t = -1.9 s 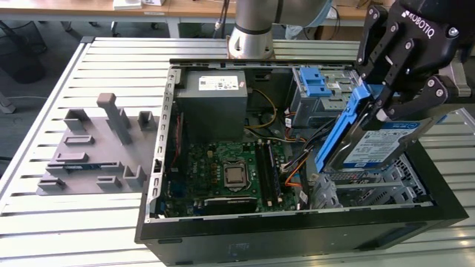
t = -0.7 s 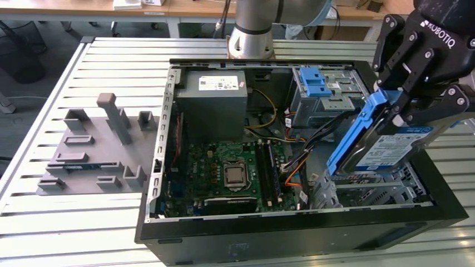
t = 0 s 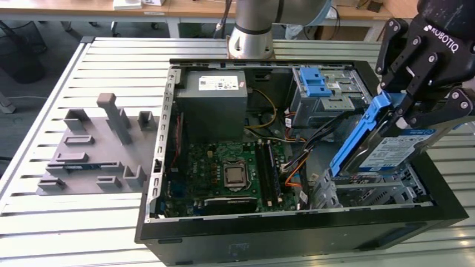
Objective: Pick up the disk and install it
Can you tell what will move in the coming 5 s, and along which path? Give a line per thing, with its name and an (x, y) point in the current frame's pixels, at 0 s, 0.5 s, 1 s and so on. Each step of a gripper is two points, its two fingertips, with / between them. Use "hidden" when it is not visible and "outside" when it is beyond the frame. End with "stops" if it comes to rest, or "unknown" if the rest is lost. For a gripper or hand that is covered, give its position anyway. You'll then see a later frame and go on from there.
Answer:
hard drive in blue caddy: (397, 139) (397, 143) (396, 145) (395, 147) (393, 149) (392, 152) (390, 154) (389, 157) (387, 160) (385, 163) (383, 166)
gripper: (377, 114)/(387, 131) (378, 118)/(388, 135) (377, 120)/(387, 137) (376, 122)/(386, 139) (375, 124)/(384, 141) (373, 126)/(383, 144) (371, 130)/(380, 147) (368, 134)/(377, 151) (366, 139)/(374, 156) (363, 142)/(371, 159) (361, 146)/(369, 163)

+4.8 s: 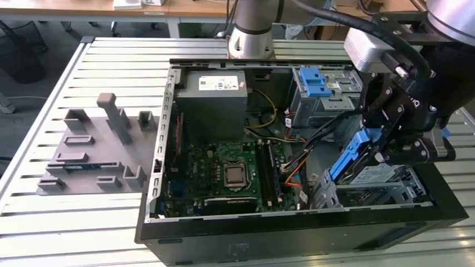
hard drive in blue caddy: (384, 165) (382, 167) (379, 170) (377, 172) (375, 175) (371, 179) (368, 182) (364, 186) (361, 188) stops
gripper: (362, 145)/(370, 161) (359, 148)/(367, 165) (357, 151)/(365, 168) (355, 154)/(362, 171) (354, 156)/(361, 172) (354, 156)/(361, 172) (353, 154)/(362, 174) (352, 152)/(363, 177) (352, 155)/(361, 175) (354, 163)/(357, 170) (356, 166)/(356, 166)

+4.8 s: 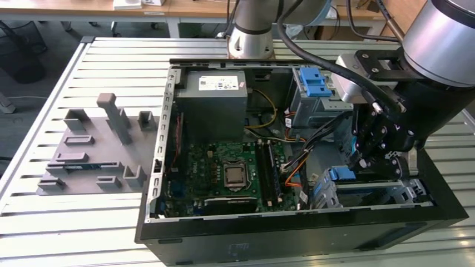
gripper: (355, 165)/(356, 167) (355, 166)/(356, 166) (355, 166)/(356, 166) (355, 166)/(355, 166) (357, 164)/(357, 165) (359, 162)/(359, 162) (367, 162)/(368, 162) (381, 161)/(381, 161) (394, 160)/(394, 161) (400, 158)/(400, 158) (398, 152)/(398, 153)

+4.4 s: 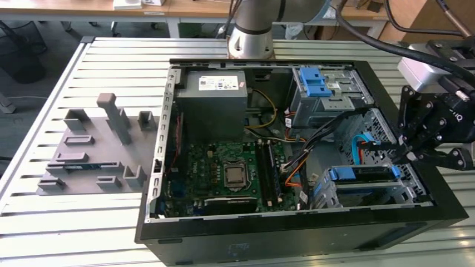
gripper: (400, 159)/(400, 159) (398, 154)/(398, 154) (395, 148)/(395, 149) (393, 144)/(393, 145) (392, 140)/(393, 140) (392, 139)/(392, 140) (392, 139)/(392, 139) (391, 138)/(393, 140) (390, 136)/(392, 140) (387, 134)/(391, 142) (385, 135)/(389, 143)

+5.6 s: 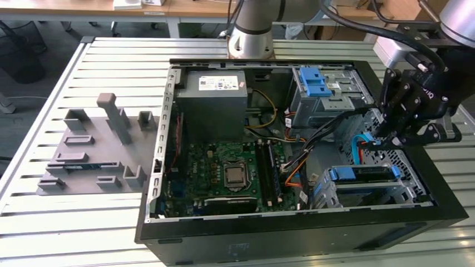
gripper: (381, 135)/(388, 147) (379, 137)/(386, 148) (379, 137)/(384, 146) (379, 139)/(381, 143) (379, 141)/(381, 145) (380, 146)/(382, 151) (380, 150)/(382, 154) (380, 150)/(382, 154) (380, 154)/(382, 158) (380, 157)/(382, 161) (380, 160)/(382, 164)

